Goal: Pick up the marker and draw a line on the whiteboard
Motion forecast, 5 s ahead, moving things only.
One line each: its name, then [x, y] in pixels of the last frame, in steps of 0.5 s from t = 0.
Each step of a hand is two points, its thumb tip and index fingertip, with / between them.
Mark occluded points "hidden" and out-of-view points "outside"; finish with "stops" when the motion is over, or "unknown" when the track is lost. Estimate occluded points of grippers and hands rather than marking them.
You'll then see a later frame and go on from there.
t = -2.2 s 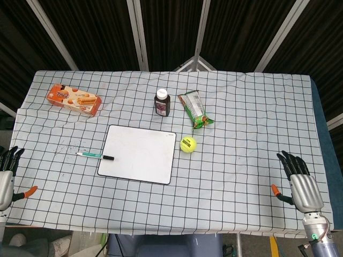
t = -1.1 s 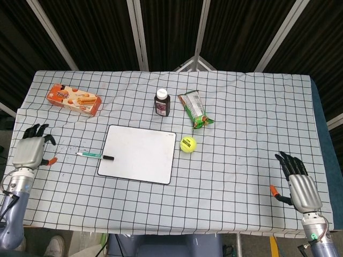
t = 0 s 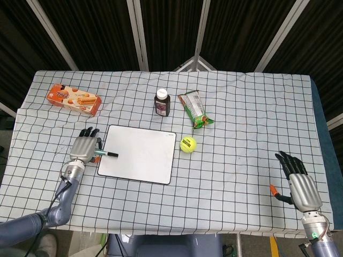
green and white marker with black cap: [100, 153] [102, 153] [107, 150] [110, 147] [126, 140] [150, 138] [162, 141] [166, 145] [168, 150] [167, 151] [164, 144]
small whiteboard with black frame: [138, 154] [141, 154] [145, 154] stops
left robot hand: [99, 158]/[100, 149] [103, 155]/[105, 148] [108, 155]/[109, 147] [113, 151]/[113, 144] [129, 143]/[129, 137] [152, 141]/[152, 135] [164, 144]/[164, 138] [169, 148]/[169, 141] [170, 153]/[170, 147] [169, 153]/[169, 147] [166, 147]/[166, 141]

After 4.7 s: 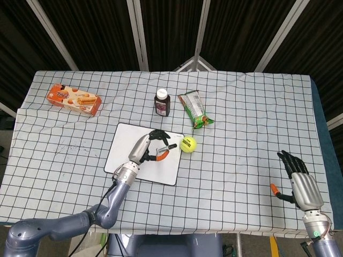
green and white marker with black cap: [166, 149] [163, 141] [169, 144] [170, 145] [170, 146] [169, 146] [165, 145] [150, 136] [131, 128] [107, 137] [103, 147]
left robot hand: [168, 152]/[168, 145] [166, 144]/[166, 138] [170, 147]/[170, 141] [172, 148]/[172, 142] [173, 149]/[173, 143] [170, 148]/[170, 143] [166, 148]/[166, 142] [151, 139]/[151, 133] [134, 131]/[133, 125] [108, 141]/[108, 132] [94, 150]/[93, 128]

